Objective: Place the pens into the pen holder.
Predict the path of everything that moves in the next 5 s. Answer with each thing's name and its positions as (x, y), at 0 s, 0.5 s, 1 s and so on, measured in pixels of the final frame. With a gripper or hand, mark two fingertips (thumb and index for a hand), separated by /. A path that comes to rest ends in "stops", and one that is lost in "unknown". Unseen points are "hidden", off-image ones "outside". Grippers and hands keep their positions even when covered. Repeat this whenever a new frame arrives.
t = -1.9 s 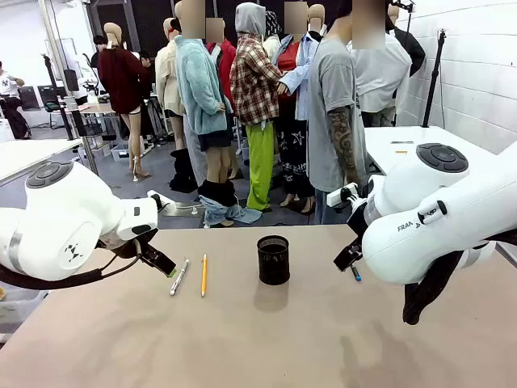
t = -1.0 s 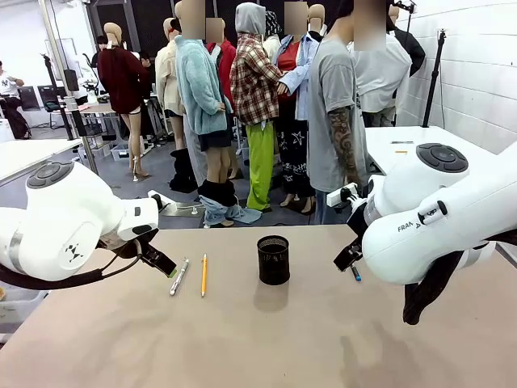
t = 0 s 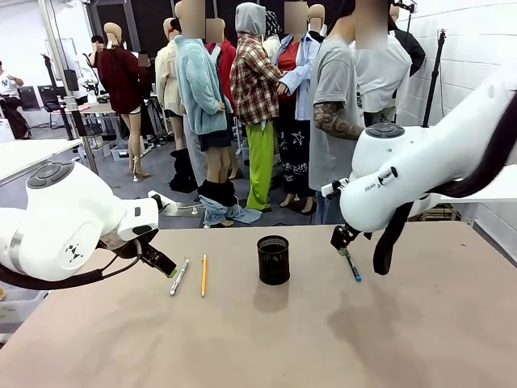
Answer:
black pen with blue end: (352, 265) (352, 265) (352, 265) (352, 264) (351, 261) (341, 242) (315, 214) (286, 210) (269, 211) (259, 221) (259, 230)
hand (tattooed arm) on the left: (396, 134)/(402, 142) (411, 140)/(416, 148) (419, 145)/(424, 151) (417, 144)/(422, 151) (418, 139)/(424, 147) (416, 137)/(422, 146) (411, 141)/(417, 148) (409, 143)/(415, 150) (408, 145)/(413, 150) (406, 151)/(412, 152) (402, 153)/(410, 153)
robot's right gripper: (366, 240)/(340, 253) (362, 249)/(337, 261) (364, 256)/(341, 267) (356, 264)/(346, 269) (354, 266)/(351, 267) (342, 247)/(339, 248) (309, 202)/(307, 203) (279, 203)/(278, 204) (265, 211)/(264, 211) (258, 222)/(257, 223) (258, 233)/(258, 234)

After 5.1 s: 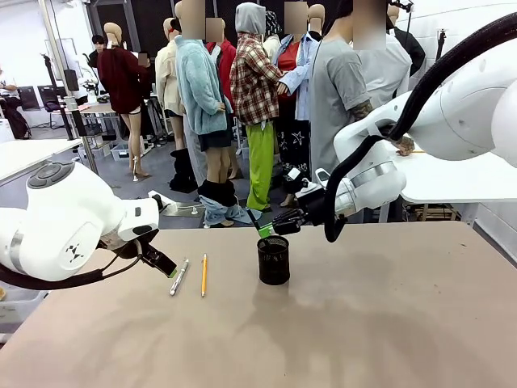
black pen with blue end: (259, 232) (264, 242) (269, 253) stops
short yellow pencil: (413, 152) hidden hidden hidden hidden hidden hidden hidden hidden hidden (389, 119)
hand (tattooed arm) on the left: (402, 154)/(410, 153) (401, 144)/(409, 146) (401, 132)/(407, 137) (398, 124)/(405, 130) (396, 119)/(403, 125) (401, 119)/(406, 125) (397, 141)/(405, 141) (393, 143)/(402, 143) (394, 144)/(403, 143) (396, 136)/(404, 138) (389, 119)/(391, 125)
robot's left gripper: (173, 274)/(149, 259) (173, 274)/(149, 259) (173, 274)/(149, 259) (173, 274)/(149, 259) (173, 274)/(149, 259) (173, 274)/(149, 259) (175, 267)/(150, 252) (196, 266)/(168, 254) (191, 273)/(163, 265) (193, 276)/(165, 272) (192, 277)/(172, 274)
robot's right gripper: (259, 233)/(259, 234) (262, 235)/(262, 237) (273, 220)/(272, 227) (328, 188)/(323, 196) (383, 192)/(370, 201) (445, 203)/(415, 217) (457, 208)/(425, 221) (452, 206)/(421, 219) stops

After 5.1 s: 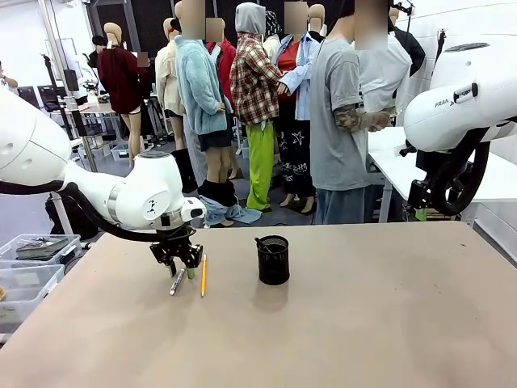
silver-white pen: (179, 277) (180, 275) (180, 266) (225, 203) (250, 198) (262, 206) (273, 214) (284, 222) (282, 226) (275, 251) (275, 251)
short yellow pencil: (389, 119) (390, 120) (391, 122) (393, 123) hidden hidden hidden (365, 129) (324, 130) (289, 137) (273, 132)
dark pencil with pink eraser: hidden hidden hidden hidden hidden hidden hidden hidden (323, 131) (288, 137) (271, 134)
hand (tattooed arm) on the left: (388, 116)/(389, 123) (388, 117)/(390, 123) (391, 120)/(393, 126) (395, 119)/(397, 126) (411, 123)/(415, 131) (402, 124)/(408, 133) (387, 124)/(394, 134) (372, 124)/(380, 134) (330, 126)/(337, 134) (291, 133)/(300, 141) (277, 124)/(283, 133)
hand on the right: (381, 122)/(379, 130) (382, 123)/(380, 131) (384, 124)/(382, 133) (387, 126)/(386, 133) (384, 133)/(379, 141) (379, 135)/(374, 145) (375, 134)/(370, 147) (370, 134)/(367, 150) (325, 129)/(317, 141) (289, 133)/(284, 146) (278, 137)/(271, 147)
robot's left gripper: (191, 277)/(174, 274) (184, 277)/(180, 276) (185, 266)/(181, 266) (227, 203)/(224, 202) (255, 191)/(253, 191) (275, 205)/(273, 205) (286, 206)/(284, 206) (289, 221)/(287, 220) (287, 224)/(284, 223) (280, 220)/(272, 216) (221, 210)/(210, 203)

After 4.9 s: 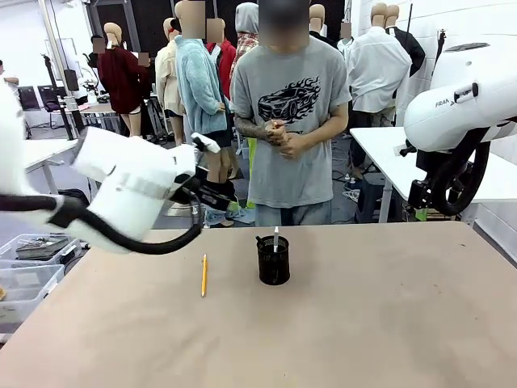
long yellow pencil: (204, 276) (204, 276) (204, 276) (204, 276) (204, 276) (204, 276) (204, 276) (203, 273) (202, 265) (201, 257) (194, 243)
short yellow pencil: (275, 132) (265, 135) (242, 137) (230, 139) (227, 140) (229, 142) (240, 144) (253, 144) (260, 148) (268, 153) (271, 172)
dark pencil with pink eraser: (273, 133) (264, 137) (241, 139) (229, 141) (226, 141) (228, 144) (239, 146) (251, 145) (259, 150) (267, 154) (270, 174)
hand (tattooed arm) on the left: (279, 124)/(285, 133) (266, 126)/(276, 133) (243, 129)/(255, 134) (230, 131)/(242, 136) (226, 132)/(238, 137) (228, 133)/(240, 138) (239, 135)/(252, 139) (251, 135)/(264, 139) (258, 138)/(270, 146) (264, 142)/(276, 152) (267, 163)/(278, 176)
hand on the right: (279, 136)/(271, 145) (274, 144)/(268, 155) (256, 148)/(250, 160) (244, 150)/(238, 163) (241, 151)/(235, 164) (243, 152)/(237, 165) (252, 152)/(246, 165) (264, 152)/(258, 166) (271, 157)/(266, 172) (278, 162)/(274, 178) (280, 165)/(278, 181)
robot's left gripper: (236, 207)/(226, 200) (145, 276)/(134, 269) (171, 222)/(154, 213) (200, 230)/(172, 223) (211, 246)/(183, 243) (213, 266)/(184, 263) (216, 274)/(188, 270) (210, 276)/(193, 274) (205, 275)/(201, 274) (205, 267)/(202, 267) (207, 233)/(205, 233)

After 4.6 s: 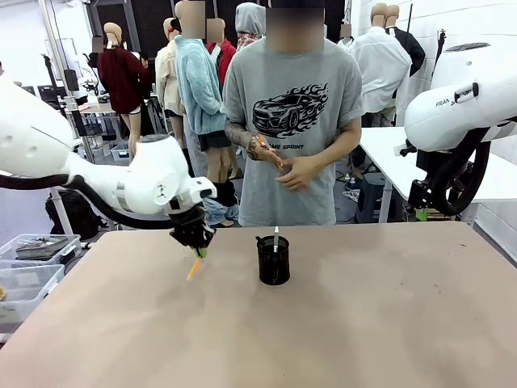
long yellow pencil: (201, 255) (192, 240) (183, 224) (174, 209) (161, 199) (162, 184) (209, 173) (243, 180) (264, 192) (276, 201) (277, 214)
short yellow pencil: (270, 154) (271, 176) (273, 199) (274, 221) (279, 237) (283, 249) stops
dark pencil with pink eraser: (268, 154) (270, 178) (272, 202) (275, 226) (277, 240) (279, 251) stops
hand (tattooed arm) on the left: (266, 142)/(277, 154) (268, 168)/(278, 182) (270, 193)/(279, 210) (271, 218)/(280, 238) (246, 207)/(248, 226) (226, 210)/(222, 227) (223, 237)/(218, 250) (219, 239)/(215, 251) (223, 238)/(219, 251) (232, 235)/(228, 249) (234, 234)/(231, 247)
hand on the right: (279, 162)/(275, 179) (280, 166)/(278, 182) (281, 169)/(281, 184) (281, 172)/(284, 186) (304, 202)/(308, 215) (323, 226)/(328, 239) (317, 227)/(323, 241) (309, 228)/(316, 241) (313, 226)/(320, 240) (320, 226)/(325, 240) (322, 227)/(326, 241)
robot's left gripper: (204, 259)/(202, 259) (215, 231)/(214, 231) (221, 226)/(219, 226) (177, 209)/(176, 208) (116, 207)/(115, 206) (164, 181)/(164, 180) (229, 171)/(229, 170) (242, 177)/(241, 177) (269, 190)/(269, 190) (279, 200)/(279, 199) (280, 213)/(280, 212)

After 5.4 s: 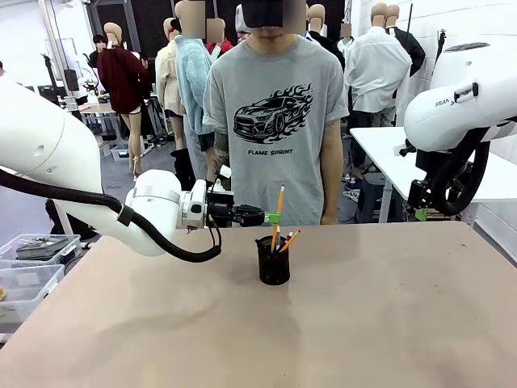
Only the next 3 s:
long yellow pencil: (277, 220) (278, 237) stops
robot's left gripper: (280, 219)/(280, 218) (281, 222)/(280, 220) (281, 224)/(279, 218) (261, 197)/(258, 191) (211, 188)/(205, 181) (172, 212)/(159, 202) (150, 229)/(128, 218)

